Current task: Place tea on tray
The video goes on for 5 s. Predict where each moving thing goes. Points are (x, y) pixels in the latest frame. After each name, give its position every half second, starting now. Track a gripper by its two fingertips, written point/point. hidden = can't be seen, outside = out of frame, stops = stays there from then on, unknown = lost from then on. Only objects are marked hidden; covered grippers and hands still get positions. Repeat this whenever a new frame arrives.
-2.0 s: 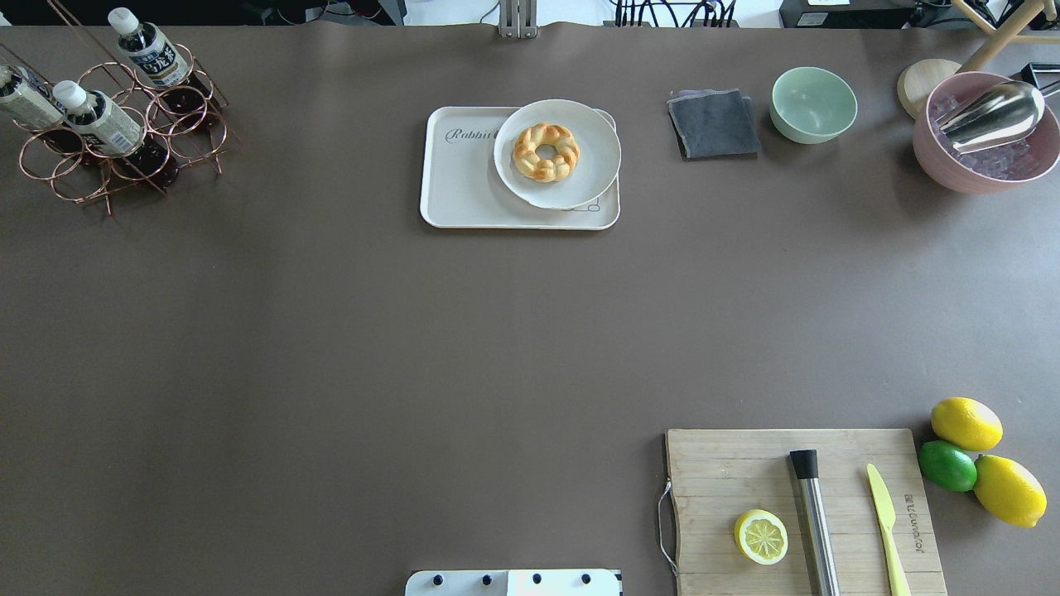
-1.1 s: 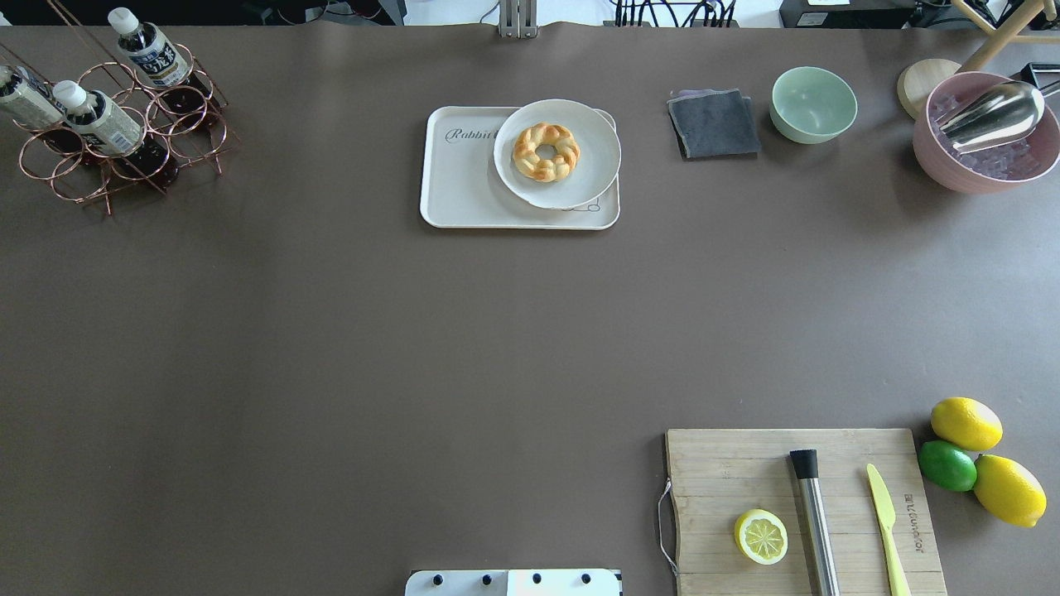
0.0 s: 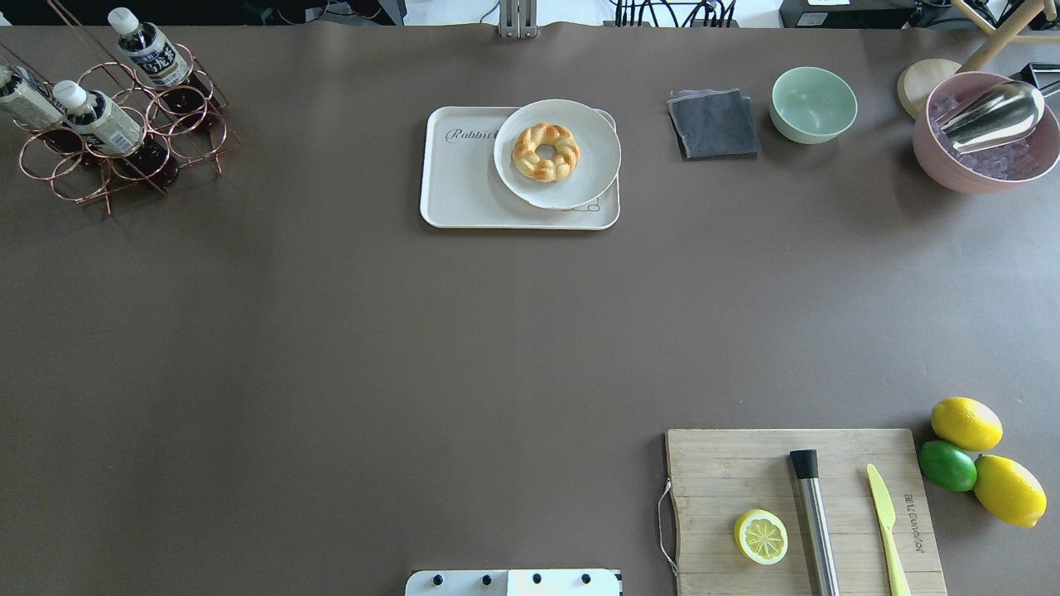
robot's left gripper: outside outside outside outside outside outside outside outside/(67, 159) outside/(79, 149) (8, 125)/(85, 123) (20, 103)/(89, 102)

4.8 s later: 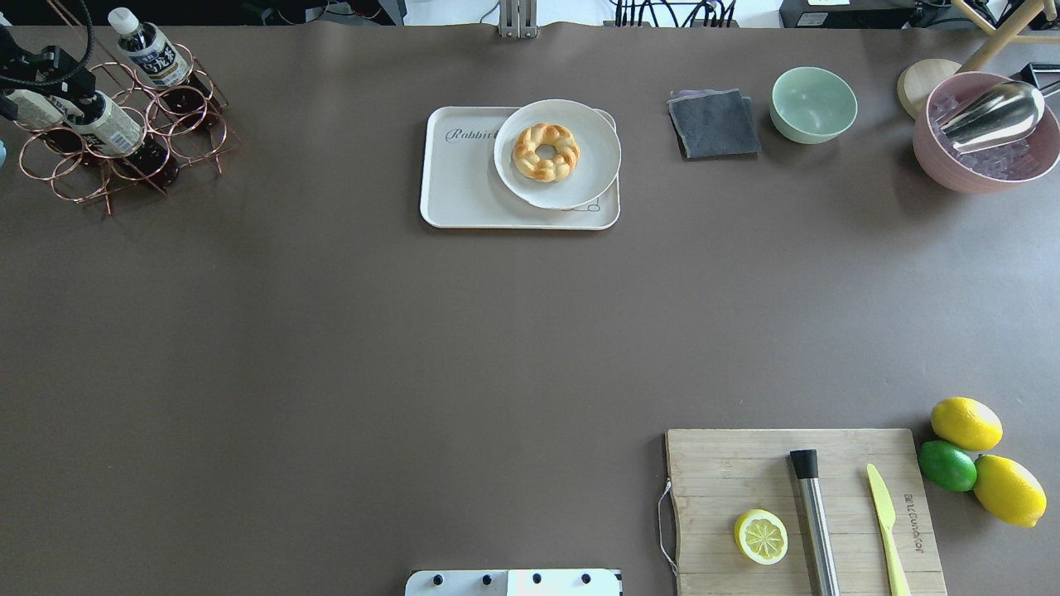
tea bottle with white cap: (119, 136) (119, 136) (119, 136) (117, 133) (102, 118) (77, 95) (64, 85) (40, 83) (103, 104) (182, 129) (335, 184)
robot's left gripper: (16, 111)/(90, 110) (26, 100)/(89, 99) (47, 101)/(84, 100) (57, 97)/(82, 96) (39, 75)/(65, 74) (4, 40)/(31, 39) outside/(5, 26) outside outside (112, 71)/(143, 71) (306, 123)/(336, 124)

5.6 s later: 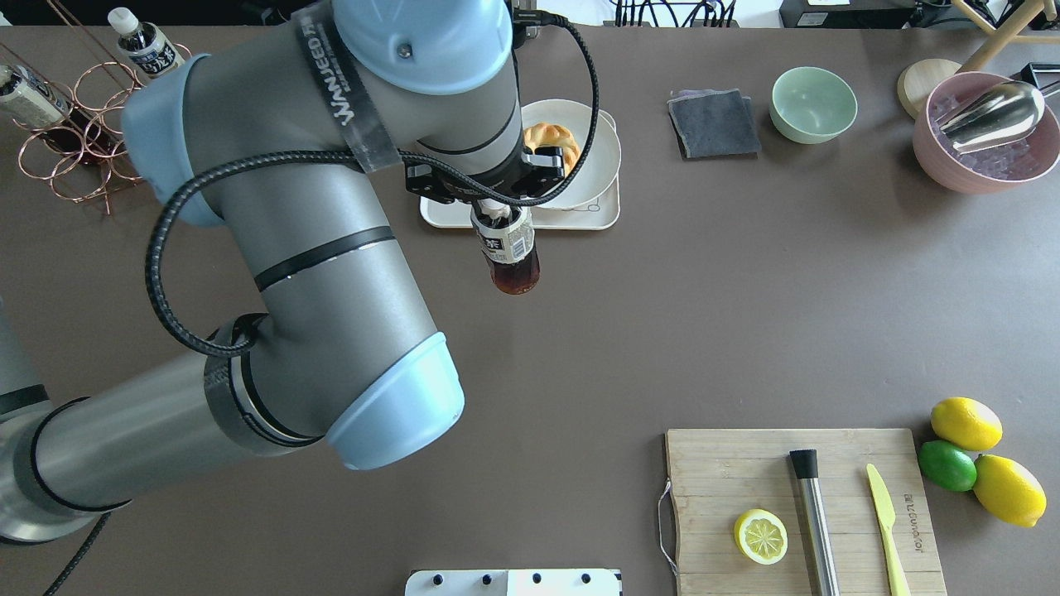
tea bottle with white cap: (507, 245) (531, 295) (523, 315) (516, 322) stops
robot's left gripper: (484, 205)/(513, 204) (518, 272)/(547, 272) (505, 294)/(532, 294) (500, 298)/(528, 298) (497, 300)/(524, 301) (478, 299)/(546, 300) (459, 262)/(544, 264) (350, 142)/(433, 144) (213, 69)/(289, 76) outside/(57, 82) outside
robot's right gripper: outside outside outside outside outside outside outside outside outside (1056, 140)/outside (953, 143)/(1023, 142)

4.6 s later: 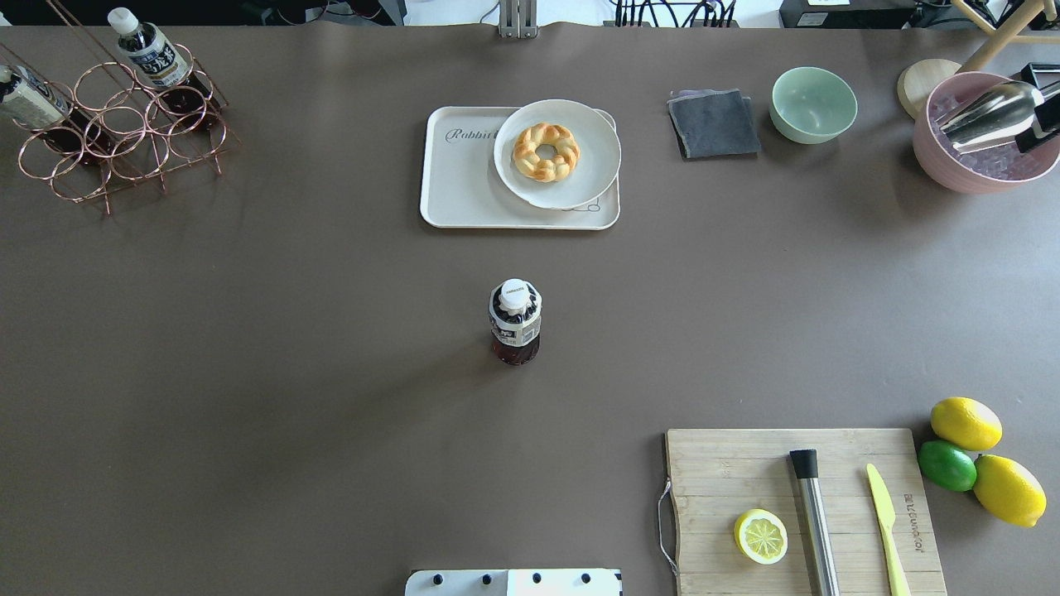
tea bottle with white cap: (515, 323) (515, 323) (515, 323) (515, 323) (515, 323) (515, 323) (515, 323) (515, 323) (516, 294) hidden hidden
robot's right gripper: (1019, 147)/outside (916, 131)/(990, 132) (717, 152)/(799, 151) (593, 214)/(678, 213) (525, 269)/(609, 266) (479, 291)/(559, 288) (475, 289)/(550, 287) (490, 291)/(534, 289) (504, 267)/(531, 266) (475, 186)/(505, 188) (444, 91)/(472, 93)

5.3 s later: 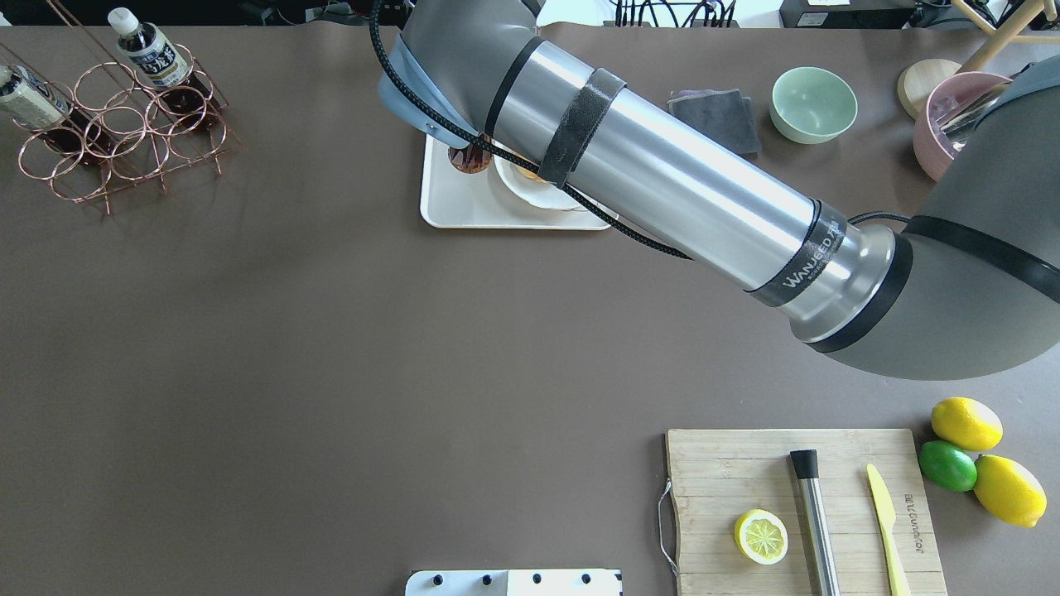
robot's right gripper: (443, 59)/(469, 61) (441, 59)/(466, 61) (435, 73)/(460, 74) (434, 85)/(459, 86) (432, 93)/(456, 93) (417, 91)/(463, 93) (380, 69)/(457, 73) (471, 86)/(557, 84) (751, 121)/(833, 95) (966, 136)/(1041, 109) outside

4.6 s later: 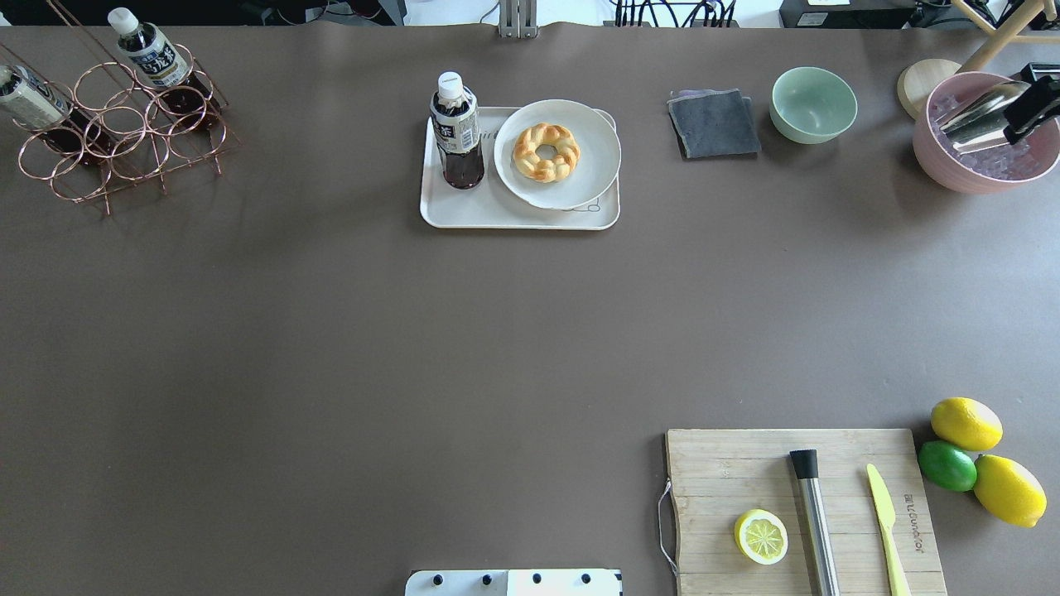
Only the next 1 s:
robot's right gripper: (1003, 139)/outside outside outside

